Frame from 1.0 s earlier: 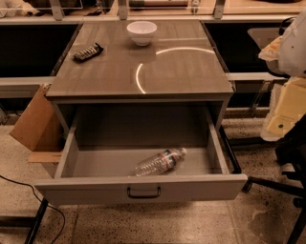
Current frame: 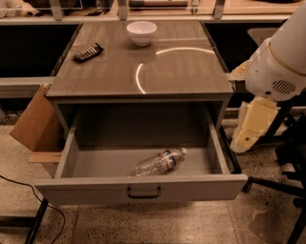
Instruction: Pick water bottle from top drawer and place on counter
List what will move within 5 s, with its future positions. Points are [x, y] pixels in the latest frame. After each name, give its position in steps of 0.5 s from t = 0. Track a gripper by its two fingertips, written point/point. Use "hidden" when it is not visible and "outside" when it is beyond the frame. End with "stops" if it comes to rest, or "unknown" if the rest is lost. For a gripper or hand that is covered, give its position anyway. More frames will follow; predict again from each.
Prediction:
robot gripper with yellow fingers: [236, 150]/[229, 77] [221, 157]/[216, 86] [208, 164]/[202, 97] [196, 170]/[188, 109] [192, 172]/[183, 113] [189, 168]/[177, 112] [185, 166]/[171, 112] [182, 165]/[168, 112] [178, 167]/[162, 116] [173, 171]/[156, 121] [169, 170]/[154, 129]

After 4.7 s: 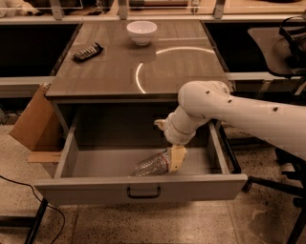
clear plastic water bottle: [160, 163] [161, 160] [163, 158] [169, 154] [190, 138] [209, 123] [219, 114] [210, 95] [202, 76] [194, 62] [187, 59]
robot gripper with yellow fingers: [172, 172]/[154, 122] [167, 170]/[154, 132] [163, 167]/[154, 141] [165, 162]/[159, 144] [185, 147]/[180, 128] [203, 133]/[199, 112] [211, 124]/[208, 102] [203, 105]/[201, 83] [194, 85]/[194, 64] [187, 70]/[187, 51] [180, 66]/[182, 48]

